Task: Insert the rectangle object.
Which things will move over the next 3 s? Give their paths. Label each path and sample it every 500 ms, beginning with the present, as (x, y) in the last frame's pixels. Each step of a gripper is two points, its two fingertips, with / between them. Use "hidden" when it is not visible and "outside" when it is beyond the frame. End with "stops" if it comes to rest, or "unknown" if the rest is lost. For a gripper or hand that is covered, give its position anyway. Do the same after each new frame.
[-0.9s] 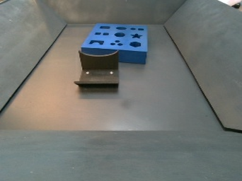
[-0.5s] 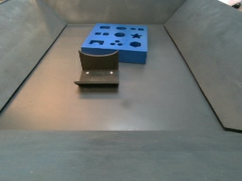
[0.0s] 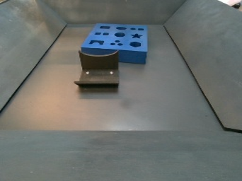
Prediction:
light blue rectangular block: hidden hidden (125, 0) (120, 2) (114, 5) (108, 9) (104, 15)
robot gripper: outside outside outside outside outside (102, 7)/(114, 7) (97, 13)/(109, 13)

